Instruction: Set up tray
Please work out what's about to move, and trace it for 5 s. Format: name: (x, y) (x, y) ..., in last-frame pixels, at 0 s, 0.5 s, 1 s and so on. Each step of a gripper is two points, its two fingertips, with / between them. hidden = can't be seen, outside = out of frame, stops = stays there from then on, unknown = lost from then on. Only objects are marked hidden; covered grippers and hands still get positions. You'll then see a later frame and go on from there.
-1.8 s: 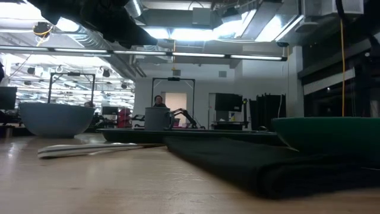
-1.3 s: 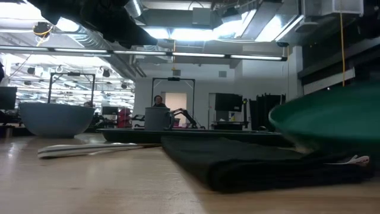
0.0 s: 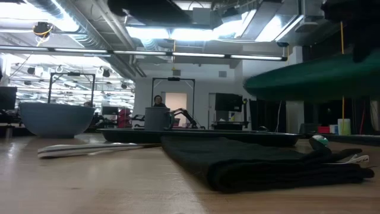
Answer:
green plate: (337, 76) (323, 58) (309, 40) (304, 42) (297, 40) (286, 40) (260, 52) (229, 73) (199, 80) (185, 91) (169, 101)
robot's left gripper: (191, 21)/(189, 23) (221, 19)/(218, 27) (223, 38)/(219, 48) (223, 43)/(219, 53) (219, 56)/(213, 64) (214, 63)/(214, 64) (200, 77)/(200, 77) (177, 91)/(177, 91) (159, 79)/(159, 79) (157, 89)/(157, 89) (145, 95)/(145, 95)
robot's right gripper: (359, 62)/(360, 62) (337, 56)/(337, 56) (327, 54)/(327, 54) (322, 55)/(323, 55) (319, 55)/(319, 55) (312, 52)/(312, 53) (303, 50)/(306, 53) (301, 51)/(303, 53) (284, 58)/(284, 58) (250, 63)/(250, 63) (248, 62)/(248, 62)

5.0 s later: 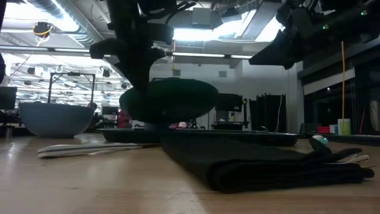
green plate: (169, 101) (164, 116) (164, 119) (163, 123) (161, 126) stops
robot's left gripper: (145, 95)/(145, 95) (138, 112)/(138, 112) (137, 118)/(137, 118) (134, 126)/(133, 126) (135, 127)/(133, 128) (147, 117)/(142, 118) (128, 95)/(124, 95) (104, 85)/(104, 85) (80, 84)/(84, 85) (62, 98)/(64, 100) (64, 99)/(66, 102)

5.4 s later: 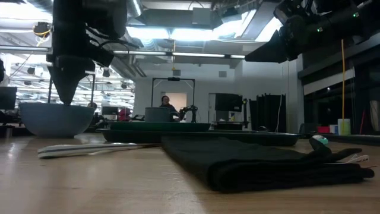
blue bowl: (57, 119) (57, 119) (57, 119) (57, 119) (63, 114) (90, 94) (120, 79) (143, 97) (158, 103) (160, 111) (161, 115)
robot's left gripper: (65, 101)/(67, 104) (65, 106)/(67, 109) (65, 111)/(66, 115) (65, 113)/(65, 115) (65, 113)/(65, 113) (92, 85)/(92, 85) (121, 65)/(121, 65) (136, 91)/(136, 91) (152, 94)/(152, 94) (151, 106)/(151, 106) (152, 106)/(151, 106)

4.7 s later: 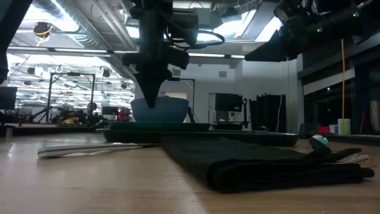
robot's left gripper: (152, 106)/(151, 106) (152, 106)/(151, 106) (153, 103)/(151, 103) (149, 74)/(146, 74) (143, 67)/(141, 67) (133, 61)/(131, 60) (129, 39)/(126, 37) (129, 35)/(129, 35) (128, 31)/(128, 31) stops
robot's right gripper: (244, 58)/(244, 58) (244, 59)/(244, 59) (244, 59)/(244, 59) (245, 60)/(245, 60) (246, 64)/(246, 64) (246, 63)/(246, 64) (246, 64)/(246, 64) (246, 65)/(246, 65) (253, 59)/(251, 60) (266, 60)/(260, 61) (315, 33)/(299, 36)

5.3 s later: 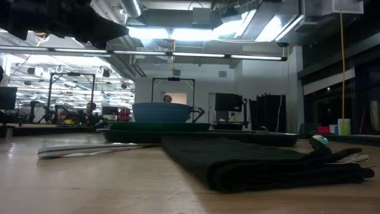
black folded napkin: (259, 163) (259, 163) (259, 163) (259, 163) (259, 163) (259, 163) (259, 163) (256, 162) (249, 161) (247, 153) (246, 121)
robot's right gripper: outside/(371, 3) outside outside/(337, 73) (359, 169)/(302, 132) (361, 196)/(303, 155) (354, 192)/(301, 155) outside/(293, 177) outside/(304, 195) (295, 200)/(293, 198) (296, 166)/(294, 164) (289, 97)/(287, 96)

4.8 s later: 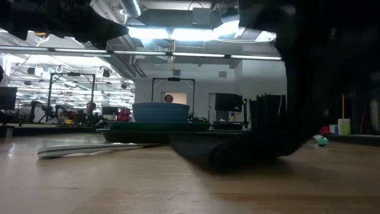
black folded napkin: (251, 143) (240, 89) (246, 73) (248, 45) (269, 45) (261, 69) (242, 82) (239, 94) (240, 107) (241, 118) (243, 120)
robot's right gripper: (296, 131)/(294, 130) (276, 46)/(274, 46) outside outside outside (273, 31)/(272, 30) (250, 49)/(250, 49) (242, 65)/(242, 64) (243, 96)/(243, 95) (251, 108)/(250, 107) (254, 110)/(254, 110)

